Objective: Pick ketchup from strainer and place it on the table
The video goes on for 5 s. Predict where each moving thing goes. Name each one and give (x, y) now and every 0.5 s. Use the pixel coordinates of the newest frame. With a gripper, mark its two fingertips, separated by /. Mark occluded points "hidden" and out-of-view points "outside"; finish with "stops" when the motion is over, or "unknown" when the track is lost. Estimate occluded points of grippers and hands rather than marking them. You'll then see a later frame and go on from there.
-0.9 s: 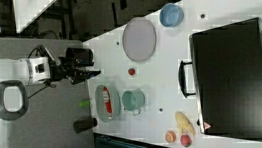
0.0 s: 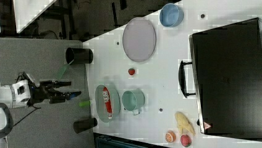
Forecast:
red ketchup bottle: (107, 102) (107, 102) (107, 102) (107, 102) (107, 102) (104, 103) (95, 106) (81, 101) (93, 87) (112, 77) (143, 74)
black robot gripper: (81, 92)/(71, 83) (79, 99)/(72, 96) (87, 99)/(82, 99) (103, 97)/(99, 97) (110, 97)/(105, 97) (107, 98)/(103, 98) (100, 101)/(96, 101) (86, 96)/(82, 96) (100, 82)/(95, 81) (120, 73)/(115, 71) (152, 71)/(147, 69)

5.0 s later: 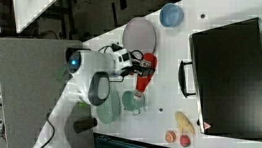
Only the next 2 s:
red ketchup bottle: (145, 74) (149, 78) (152, 83) (153, 84) (153, 84)
black robot gripper: (154, 71)/(150, 69) (154, 77)/(148, 74) (154, 82)/(147, 79) (131, 77)/(121, 72) (100, 67)/(87, 60)

